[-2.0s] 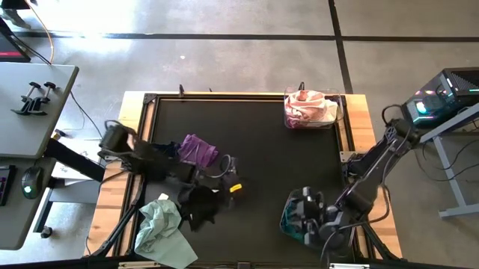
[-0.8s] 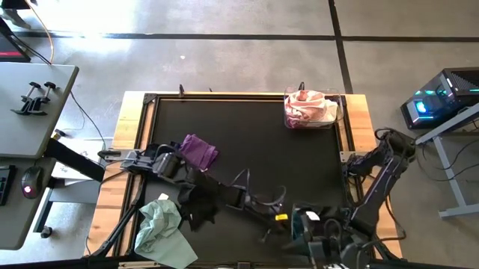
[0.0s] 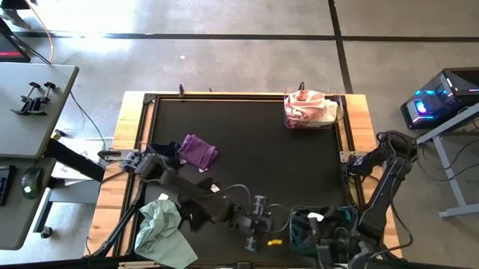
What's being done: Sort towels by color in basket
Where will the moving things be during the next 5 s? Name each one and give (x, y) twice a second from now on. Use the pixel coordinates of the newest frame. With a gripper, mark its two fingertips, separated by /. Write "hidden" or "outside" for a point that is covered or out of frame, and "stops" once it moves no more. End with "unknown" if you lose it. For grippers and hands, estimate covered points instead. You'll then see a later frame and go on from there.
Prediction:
black towel: (198, 205) (198, 205) (198, 205) (199, 205) (211, 210) (230, 217) (237, 221) (245, 225) (269, 226) (294, 226) (318, 227)
left gripper: (281, 226)/(278, 239) (240, 223)/(237, 239) (198, 213)/(197, 227) (200, 204)/(204, 214) (215, 207)/(216, 211) (231, 213)/(231, 217) (235, 216)/(235, 220) (239, 220)/(239, 223) (235, 213)/(236, 220) (231, 207)/(233, 217) (227, 201)/(230, 214)
right gripper: (292, 244)/(290, 250) (272, 239)/(272, 245) (263, 234)/(264, 241) (263, 236)/(265, 244) (262, 231)/(263, 241) (257, 223)/(258, 235) (252, 222)/(253, 230) (248, 222)/(248, 226) (267, 223)/(267, 227) (286, 224)/(286, 228) (305, 225)/(305, 229)

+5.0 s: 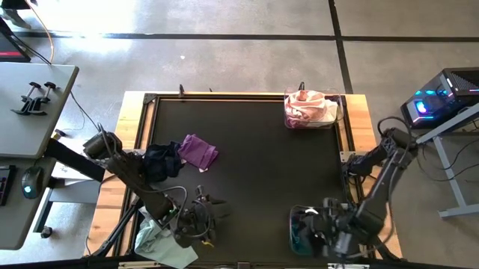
right gripper: (305, 225)/(305, 229) (301, 224)/(301, 228) (306, 220)/(306, 226) (313, 221)/(312, 226) (306, 225)/(306, 230) (308, 222)/(307, 227) (310, 219)/(309, 224) (313, 217)/(311, 222) (319, 211)/(317, 217) (318, 214)/(317, 220) (324, 218)/(323, 223)

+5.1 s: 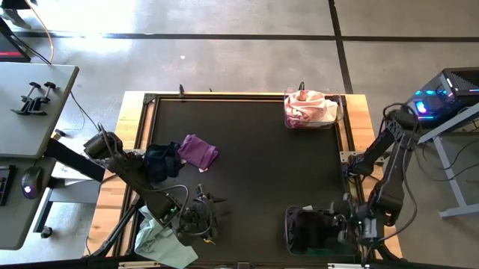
black towel: (310, 229) (310, 229) (312, 229) (312, 229) (312, 229) (314, 229) (314, 229) (316, 229) (318, 229) stops
left gripper: (227, 200)/(230, 213) (229, 200)/(232, 213) (269, 200)/(268, 203) (289, 211)/(289, 214) (306, 220)/(306, 224) (307, 220)/(307, 224) (298, 223)/(298, 227) (277, 219)/(278, 223) (255, 204)/(259, 211) (233, 190)/(240, 199) (219, 160)/(223, 175)
right gripper: (326, 217)/(326, 223) (326, 219)/(326, 224) (328, 222)/(328, 227) (325, 223)/(325, 228) (323, 224)/(322, 228) (323, 224)/(322, 229) (309, 235)/(309, 241) (296, 223)/(296, 229) (297, 225)/(297, 231) (298, 228)/(298, 234) (298, 229)/(298, 235)

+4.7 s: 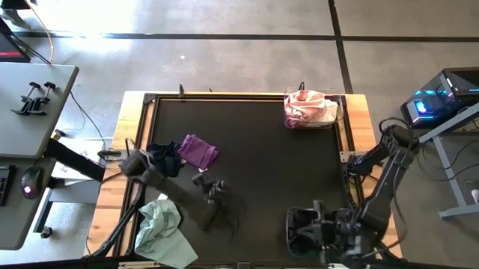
purple towel: (198, 152) (198, 152) (201, 152) (228, 168) (240, 189) (243, 196) (250, 198) (272, 204) (284, 213) (296, 223) (307, 231)
left gripper: (225, 184)/(232, 194) (215, 144)/(218, 162) (209, 147)/(209, 154) (231, 166)/(230, 170) (240, 187)/(240, 191) (241, 193)/(241, 197) (242, 194)/(242, 199) (239, 194)/(238, 207) (239, 196)/(239, 210) (239, 198)/(240, 212) (245, 202)/(246, 215)
right gripper: (298, 229)/(298, 235) (297, 229)/(297, 235) (297, 229)/(297, 234) (293, 218)/(292, 228) (278, 197)/(277, 216) (262, 188)/(262, 210) (257, 192)/(256, 204) (279, 204)/(279, 207) (289, 213)/(289, 217) (300, 223)/(300, 227) (309, 231)/(309, 236)

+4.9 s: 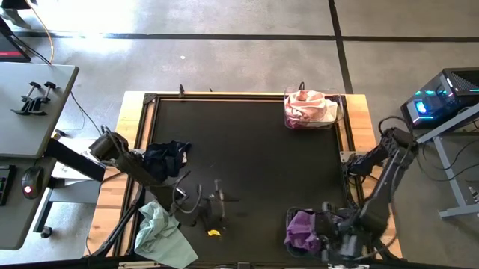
purple towel: (306, 231) (309, 232) (311, 232) (317, 234) (317, 233) (318, 232) (320, 229) (320, 228) (315, 230) (312, 233) (314, 236)
left gripper: (239, 200)/(241, 214) (265, 211)/(265, 221) (291, 223)/(290, 229) (301, 230)/(299, 234) (302, 226)/(301, 229) (304, 225)/(302, 229) (304, 229)/(303, 232) (301, 233)/(300, 237) (294, 233)/(294, 236) (291, 232)/(291, 235) (291, 230)/(291, 234)
right gripper: (308, 231)/(308, 235) (312, 232)/(312, 236) (316, 232)/(315, 237) (315, 227)/(314, 232) (323, 229)/(322, 234) (328, 235)/(328, 239) (325, 228)/(324, 232) (321, 223)/(320, 228) (311, 222)/(310, 227) (309, 223)/(308, 229) (318, 227)/(317, 234)

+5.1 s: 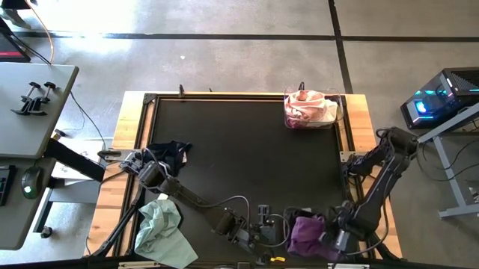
navy towel: (165, 159) (165, 159) (165, 159) (165, 159) (165, 159) (192, 162) (237, 165) (253, 167) (258, 172) (264, 179) (274, 201)
left gripper: (291, 229)/(291, 233) (283, 228)/(283, 232) (241, 202)/(243, 213) (212, 179)/(212, 193) (184, 156)/(182, 173) (201, 160)/(199, 164) (237, 166)/(236, 170) (251, 168)/(250, 173) (253, 169)/(251, 177) (250, 163)/(248, 178) (245, 161)/(244, 175)
right gripper: (320, 228)/(319, 235) (324, 224)/(321, 236) (297, 217)/(297, 232) (275, 218)/(277, 232) (252, 219)/(257, 231) (251, 214)/(254, 227) (256, 198)/(257, 213) (255, 181)/(253, 193) (253, 178)/(253, 184) (259, 181)/(258, 185) (273, 196)/(273, 200)

